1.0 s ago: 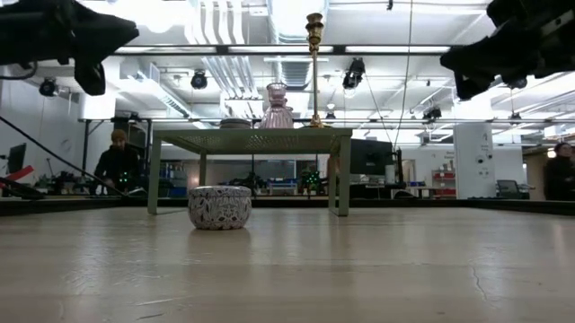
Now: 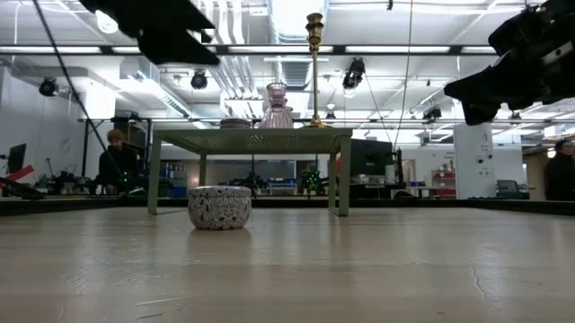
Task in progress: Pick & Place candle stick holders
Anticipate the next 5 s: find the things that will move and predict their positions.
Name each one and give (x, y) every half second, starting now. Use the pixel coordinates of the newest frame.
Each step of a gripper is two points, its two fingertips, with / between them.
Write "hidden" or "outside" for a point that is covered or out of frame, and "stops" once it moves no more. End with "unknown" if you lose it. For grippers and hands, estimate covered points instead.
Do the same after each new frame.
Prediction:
patterned round glass candle holder: (219, 207) (219, 207) (219, 207) (219, 207) (220, 184) (222, 116) (224, 98) (231, 112) (236, 119) stops
robot's left gripper: (219, 53)/(214, 21) (229, 132)/(232, 122) (223, 193)/(231, 201) (226, 203)/(235, 212) (227, 198)/(235, 204) (225, 122)/(237, 112) (224, 97)/(242, 84) (228, 114)/(247, 105) (225, 110)/(248, 101) (219, 67)/(232, 56) (204, 50)/(204, 50)

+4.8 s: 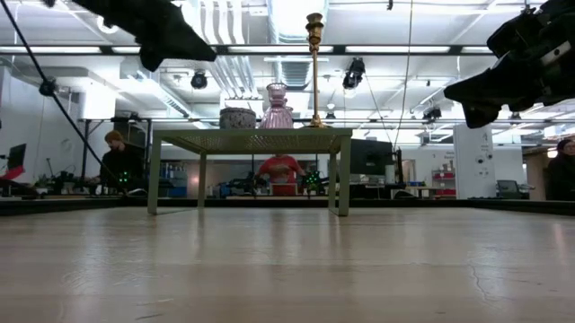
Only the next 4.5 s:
robot's left gripper: (217, 53)/(217, 53) (165, 66)/(165, 66) (144, 68)/(144, 68) (140, 74)/(140, 73) (140, 84)/(139, 84) stops
robot's right gripper: (444, 93)/(444, 94) (445, 94)/(445, 94) (443, 73)/(442, 74) (451, 57)/(451, 58) (454, 72)/(454, 72) (453, 78)/(453, 78) (455, 74)/(454, 74) (449, 80)/(448, 80) (447, 85)/(447, 86) (447, 86)/(447, 86)

